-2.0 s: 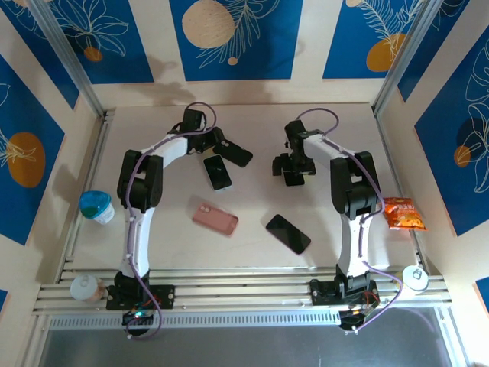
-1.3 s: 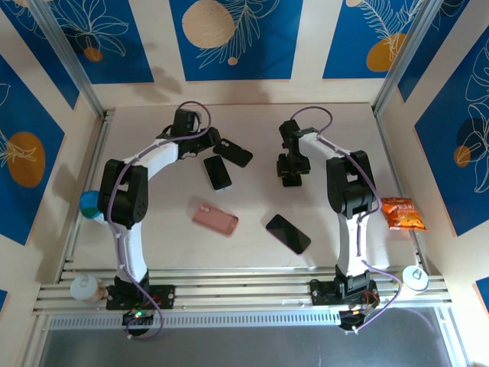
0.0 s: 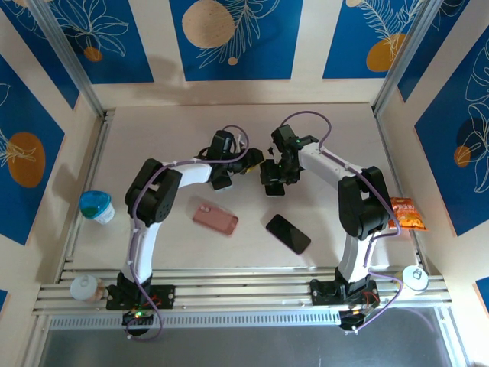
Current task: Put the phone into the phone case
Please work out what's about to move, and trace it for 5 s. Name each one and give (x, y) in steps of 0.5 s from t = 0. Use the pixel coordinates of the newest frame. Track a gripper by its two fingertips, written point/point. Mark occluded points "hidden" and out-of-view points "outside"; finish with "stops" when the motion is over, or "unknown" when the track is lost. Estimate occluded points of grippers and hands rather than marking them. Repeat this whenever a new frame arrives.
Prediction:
black smartphone: (273, 177) (272, 177) (271, 175) (268, 174) (268, 162) (270, 147) (273, 149) (276, 150) (287, 158) (292, 167) (296, 177)
robot's left gripper: (259, 165)/(266, 160) (263, 168)/(269, 163) (268, 164)/(269, 163) (265, 163)/(266, 162) (259, 139)/(259, 138) (259, 137)/(260, 135) (262, 140)/(262, 139) (258, 146)/(261, 141) (246, 134)/(252, 129) (248, 143)/(256, 141) (251, 161)/(259, 160)
robot's right gripper: (267, 182)/(280, 182) (265, 181)/(279, 181) (264, 180)/(278, 180) (265, 179)/(285, 183) (273, 165)/(285, 178) (276, 154)/(283, 166) (276, 152)/(279, 161) (281, 151)/(282, 153) (294, 159)/(295, 160) (301, 161)/(301, 162) (306, 178)/(306, 179)

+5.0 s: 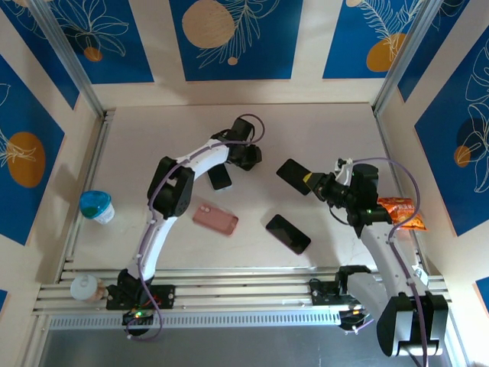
black smartphone: (296, 177) (302, 185) (283, 191) (270, 185) (259, 177) (258, 177) (254, 175) (253, 174) (253, 174) (253, 174) (256, 177)
black phone case: (237, 155) (252, 174) (254, 178) (254, 177) (254, 177) (254, 178) stops
robot's left gripper: (251, 161)/(259, 160) (266, 183)/(273, 180) (240, 153)/(247, 148) (237, 159)/(244, 154) (238, 161)/(245, 157) (241, 167)/(248, 163) stops
robot's right gripper: (306, 178)/(306, 179) (311, 187)/(312, 188) (291, 191)/(292, 192) (272, 181)/(273, 182) (267, 176)/(267, 178) (266, 178)/(267, 179) (261, 175)/(262, 176) (259, 174)/(260, 176) (260, 175)/(261, 177) (260, 175)/(261, 176) (262, 180)/(268, 187)

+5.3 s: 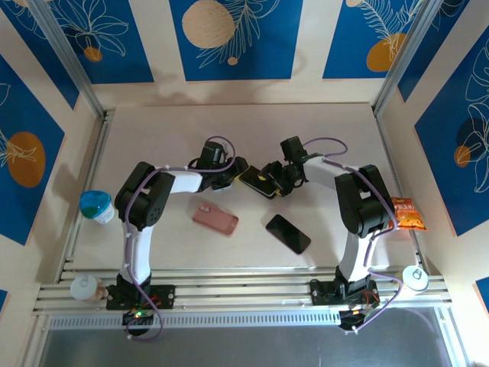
robot's left gripper: (243, 173)/(249, 167) (246, 176)/(252, 170) (246, 176)/(252, 171) (246, 176)/(252, 171) (249, 181)/(256, 176) (248, 182)/(255, 177) (248, 179)/(255, 175) (244, 162)/(253, 157) (241, 169)/(251, 164) (249, 171)/(258, 165) (250, 171)/(259, 165)
robot's right gripper: (263, 179)/(274, 189) (266, 173)/(282, 184) (269, 172)/(287, 182) (277, 179)/(290, 186) (283, 186)/(284, 186) (282, 187)/(282, 187) (282, 188)/(282, 188) (285, 191)/(285, 191) (285, 190)/(285, 190) stops

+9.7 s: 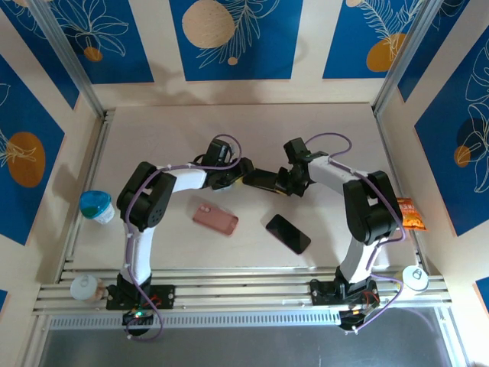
robot's right gripper: (280, 191)/(280, 191) (283, 184)/(283, 184) (282, 191)/(282, 191) (281, 193)/(281, 193) (280, 193)/(280, 193) (280, 177)/(280, 177) (284, 183)/(284, 183) (285, 183)/(285, 183) (285, 183)/(285, 183) (284, 185)/(284, 185) (283, 188)/(283, 188)

